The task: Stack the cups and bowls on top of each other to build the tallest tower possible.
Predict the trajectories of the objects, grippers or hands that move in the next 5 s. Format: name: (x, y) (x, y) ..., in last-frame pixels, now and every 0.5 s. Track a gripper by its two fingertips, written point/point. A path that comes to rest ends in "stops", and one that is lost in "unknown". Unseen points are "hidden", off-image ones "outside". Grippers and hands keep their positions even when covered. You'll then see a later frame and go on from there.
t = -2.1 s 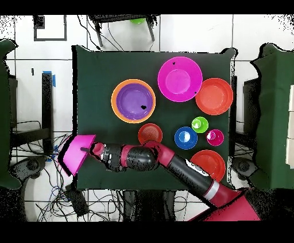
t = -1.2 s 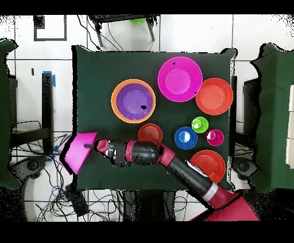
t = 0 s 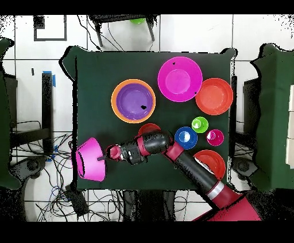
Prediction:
medium pink bowl: (91, 160) (93, 158) (94, 158) (95, 156) (96, 152) (101, 144) (105, 139) (106, 138) (108, 136) stops
gripper: (100, 159)/(100, 159) (102, 157)/(102, 157) (104, 155)/(104, 155) (106, 152)/(106, 152) (106, 142)/(106, 142) (110, 129)/(110, 129) (119, 120)/(119, 120) (122, 120)/(125, 119) (122, 123)/(130, 120) (116, 129)/(123, 126) (107, 140)/(115, 136)

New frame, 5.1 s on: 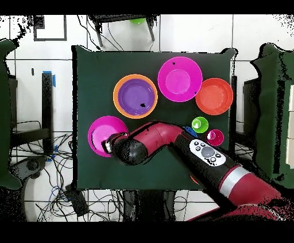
gripper: (107, 141)/(115, 137) (102, 148)/(110, 145) (92, 154)/(100, 151) (93, 154)/(101, 151) (93, 153)/(101, 150) (92, 153)/(101, 150) (92, 152)/(101, 150) (92, 151)/(101, 149) (92, 151)/(101, 149) (91, 149)/(100, 147) (90, 145)/(99, 143)

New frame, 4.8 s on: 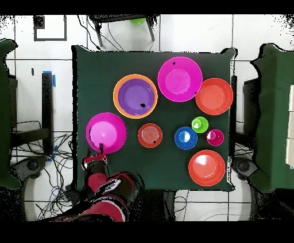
gripper: (90, 146)/(99, 144) (90, 145)/(99, 143) (91, 150)/(100, 149) (90, 157)/(99, 157) (86, 154)/(95, 154) (86, 146)/(95, 147) (83, 135)/(93, 137) (79, 134)/(88, 136) (82, 124)/(91, 126) (88, 107)/(97, 110) (105, 90)/(114, 93)

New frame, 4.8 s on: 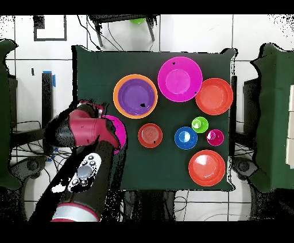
gripper: (95, 99)/(104, 102) (114, 83)/(123, 87) (120, 82)/(128, 86) (118, 85)/(126, 89) (114, 86)/(122, 89) (112, 87)/(120, 90) (110, 90)/(118, 93) (110, 89)/(117, 91) (114, 89)/(115, 90) (114, 89)/(115, 90) (112, 92)/(112, 92)

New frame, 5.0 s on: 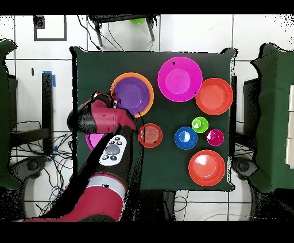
medium pink bowl: (107, 136) (106, 137) (104, 141) (103, 147) (103, 151) stops
orange bowl: (132, 95) (124, 108) (118, 117) (118, 126) (123, 136) (127, 143) (131, 145) (140, 145) (149, 146) (154, 149) (153, 153)
purple bowl: (132, 95) (123, 108) (117, 117) (117, 126) (122, 136) (126, 143) (130, 144) (138, 144) (148, 145) (153, 148) (152, 152)
small red bowl: (150, 135) (150, 135) (150, 135) (150, 135) (150, 135) (151, 135) (154, 135) (159, 134) (162, 133) (161, 135) (161, 137)
gripper: (112, 92)/(112, 92) (108, 99)/(108, 99) (98, 110)/(98, 110) (99, 119)/(99, 119) (105, 129)/(105, 129) (110, 134)/(110, 134) (114, 134)/(114, 134) (124, 133)/(124, 133) (134, 135)/(134, 135) (136, 140)/(136, 140) (135, 143)/(135, 143)

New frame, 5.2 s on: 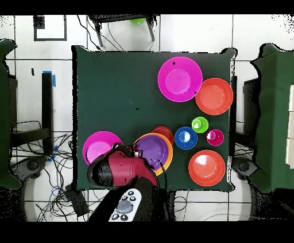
orange bowl: (152, 154) (148, 160) (148, 161) (150, 165) (150, 169) (147, 170) stops
purple bowl: (151, 154) (147, 159) (148, 160) (149, 164) (149, 168) (146, 168) stops
gripper: (135, 144)/(135, 144) (131, 149)/(131, 149) (130, 151)/(130, 151) (133, 156)/(133, 156) (133, 161)/(133, 161) (126, 158)/(134, 160) (125, 156)/(133, 158) (117, 152)/(126, 154) (104, 154)/(113, 157) (100, 159)/(108, 161) (99, 161)/(107, 164)

